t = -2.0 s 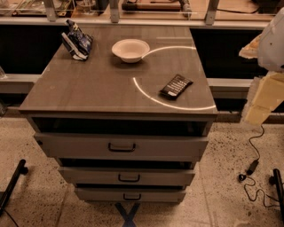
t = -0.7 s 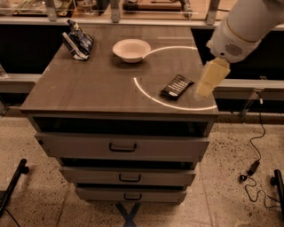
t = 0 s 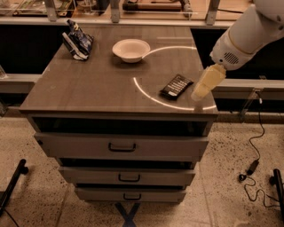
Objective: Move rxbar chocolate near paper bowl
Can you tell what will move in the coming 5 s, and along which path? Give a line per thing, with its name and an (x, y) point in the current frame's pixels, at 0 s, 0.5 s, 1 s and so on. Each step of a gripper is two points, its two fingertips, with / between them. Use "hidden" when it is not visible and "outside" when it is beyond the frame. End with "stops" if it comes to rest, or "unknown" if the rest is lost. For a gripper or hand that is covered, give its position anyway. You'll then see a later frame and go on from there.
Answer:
robot gripper with yellow fingers: (195, 98)/(211, 55) (190, 99)/(208, 61) (185, 99)/(203, 65) (177, 98)/(193, 68) (171, 97)/(185, 74) (174, 91)/(179, 78) (177, 85)/(176, 81) (178, 84)/(176, 80) (178, 83)/(176, 79) (177, 84)/(176, 80) (173, 93)/(179, 70)

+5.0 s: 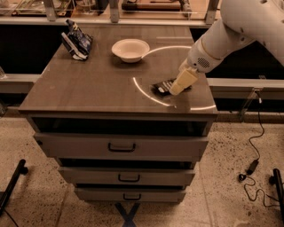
black rxbar chocolate bar: (172, 87) (172, 87) (172, 87) (172, 87) (173, 88) (174, 85) (175, 78) stops
robot gripper with yellow fingers: (173, 93)/(179, 70) (173, 97)/(178, 60) (168, 97)/(169, 68) (167, 93)/(166, 78) (167, 93)/(166, 79) (167, 84)/(165, 73) (163, 57)/(161, 54) (163, 55)/(161, 51) (173, 62)/(171, 58) (176, 77)/(168, 39) (179, 82)/(164, 34)

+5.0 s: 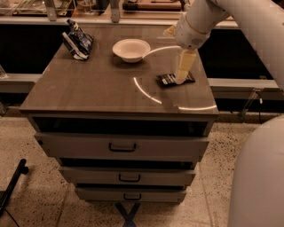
black rxbar chocolate bar: (175, 78) (175, 78) (175, 78) (175, 78) (175, 78) (175, 79) (175, 81) (174, 80) (174, 79) (169, 66) (168, 51)
robot gripper with yellow fingers: (179, 82)/(164, 34) (187, 83)/(169, 38) (192, 84)/(173, 42) (193, 86)/(172, 47) (189, 88)/(171, 60) (189, 87)/(174, 69) (188, 86)/(178, 73) (186, 84)/(178, 72) (185, 84)/(178, 71) (180, 71)/(175, 58) (180, 58)/(176, 43)

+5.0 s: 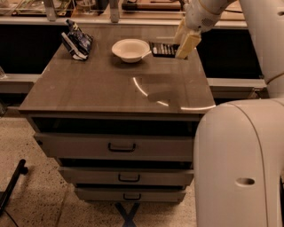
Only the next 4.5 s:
black rxbar chocolate bar: (168, 51) (177, 44) (183, 44) (180, 53) (177, 62) (169, 65) (162, 66) (163, 65) (165, 63) (165, 63)
robot gripper with yellow fingers: (180, 58)/(176, 43) (186, 52)/(184, 39) (190, 53)/(190, 40) (186, 61)/(188, 49) (182, 70)/(185, 58) (175, 72)/(178, 60) (169, 72)/(172, 61) (169, 73)/(172, 57) (169, 74)/(174, 49) (176, 73)/(180, 37)

